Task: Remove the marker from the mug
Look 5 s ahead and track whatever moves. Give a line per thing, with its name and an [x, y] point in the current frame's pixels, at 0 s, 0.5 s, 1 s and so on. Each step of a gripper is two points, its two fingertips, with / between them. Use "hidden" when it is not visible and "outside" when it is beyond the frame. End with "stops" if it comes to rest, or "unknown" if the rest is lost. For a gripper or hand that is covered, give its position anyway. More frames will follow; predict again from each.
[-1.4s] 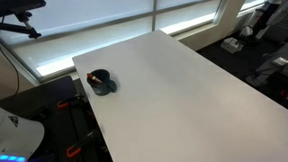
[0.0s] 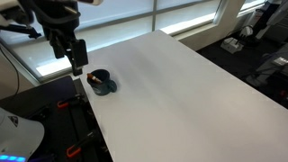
orange marker: [96, 80] [96, 80] [96, 80] [96, 80] [96, 80] [96, 80] [97, 81] [98, 77] [107, 59] [136, 57] [135, 83]
gripper: [79, 74]/[62, 58] [92, 77]/[81, 63] [98, 80]/[91, 66] [97, 79]/[94, 70] [99, 81]/[96, 73] [99, 83]/[96, 76] [97, 82]/[96, 79] [100, 77]/[99, 75] [109, 56]/[108, 53] [140, 56]/[138, 53] [143, 79]/[141, 77]

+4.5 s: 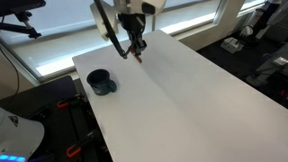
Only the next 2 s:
orange marker: [136, 55] [135, 81] [135, 107] [129, 107] [125, 106]
gripper: [138, 55]/[137, 52] [143, 77]/[141, 75] [138, 106]/[136, 103] [125, 112]/[122, 106] [121, 116]/[114, 104]

